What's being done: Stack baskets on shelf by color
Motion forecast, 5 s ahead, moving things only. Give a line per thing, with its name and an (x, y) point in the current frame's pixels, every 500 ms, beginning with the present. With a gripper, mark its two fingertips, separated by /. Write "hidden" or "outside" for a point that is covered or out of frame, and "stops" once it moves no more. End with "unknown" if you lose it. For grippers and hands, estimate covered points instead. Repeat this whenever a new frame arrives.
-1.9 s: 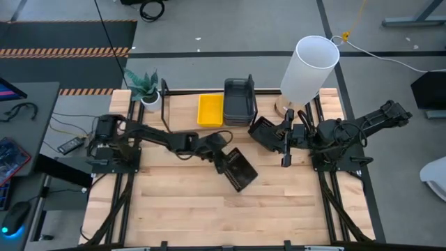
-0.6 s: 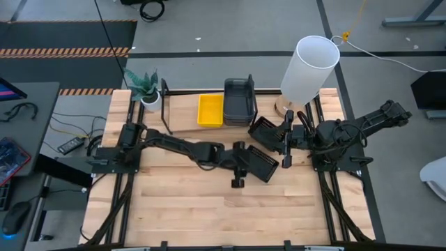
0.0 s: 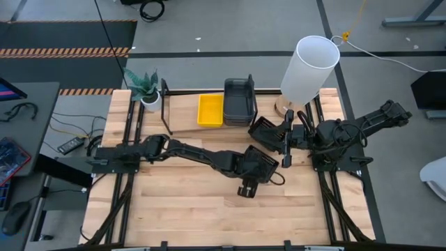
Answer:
black plastic basket: (260, 164) (260, 164) (260, 163) (260, 160) (264, 150) (265, 144) (265, 141) (265, 143) (265, 145) (264, 146) (247, 157)
black plastic basket: (266, 134) (266, 134) (266, 134) (267, 134) (267, 135) (267, 137) (267, 139) (266, 142) (265, 144) (264, 146) (247, 157)
robot's left gripper: (259, 173)/(257, 180) (259, 171)/(256, 178) (256, 171)/(253, 177) (254, 169)/(253, 171) (259, 157)/(259, 157) (264, 139)/(264, 139) (260, 150)/(260, 150) (262, 148)/(260, 151) (262, 153)/(259, 159) (254, 153)/(252, 156) (224, 169)/(224, 170)
robot's right gripper: (260, 140)/(261, 130) (260, 140)/(261, 131) (261, 139)/(262, 130) (264, 143)/(264, 133) (269, 148)/(269, 138) stops

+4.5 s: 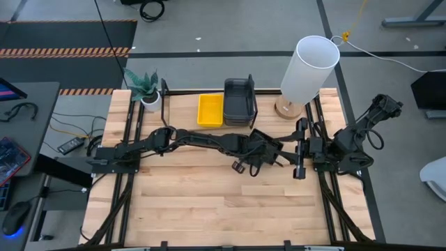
black plastic basket: (264, 146) (247, 157) (230, 168) (208, 173) (195, 169) (188, 167) (188, 167) (189, 167) (189, 164) (188, 156) (186, 144)
black plastic basket: (264, 146) (247, 157) (230, 168) (208, 173) (195, 169) (188, 167) (188, 167) (189, 167) (189, 164) (188, 156) (186, 144)
robot's left gripper: (254, 153)/(252, 156) (224, 169)/(224, 170) (217, 181)/(216, 182) (197, 176)/(196, 176) (177, 170)/(176, 171) (181, 167)/(175, 172) (196, 171)/(198, 180) (197, 175)/(201, 182) (196, 178)/(197, 182) (188, 176)/(188, 177) (188, 159)/(189, 160)

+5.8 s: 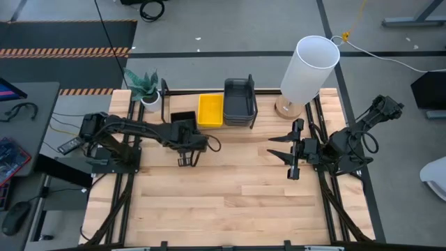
black plastic basket: (184, 128) (183, 120) (184, 114) stops
black plastic basket: (184, 128) (183, 120) (184, 115) stops
robot's left gripper: (187, 144)/(187, 145) (186, 135)/(186, 136) (186, 127)/(186, 128) (188, 128)/(188, 129) (184, 127)/(184, 128) (185, 127)/(185, 128) (185, 126)/(185, 130) (183, 119)/(186, 127) (194, 132)/(195, 138) (192, 148)/(192, 152) (180, 139)/(180, 140)
robot's right gripper: (267, 150)/(268, 139) (267, 150)/(268, 139) (267, 150)/(268, 140) (267, 150)/(268, 140) (267, 151)/(268, 140) (267, 150)/(268, 140) (267, 150)/(268, 140) (266, 153)/(267, 143) (271, 145)/(272, 136) (286, 140)/(286, 132) (284, 135)/(285, 128)

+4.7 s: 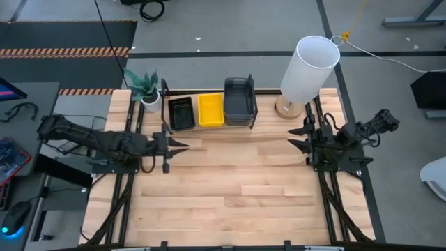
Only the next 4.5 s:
robot's left gripper: (189, 146)/(189, 149) (174, 134)/(174, 134) (173, 136)/(173, 136) (172, 141)/(172, 141) (172, 145)/(172, 147) stops
robot's right gripper: (288, 139)/(287, 131) (281, 134)/(282, 127) (279, 131)/(280, 124) (276, 131)/(277, 126) (278, 127)/(279, 122) stops

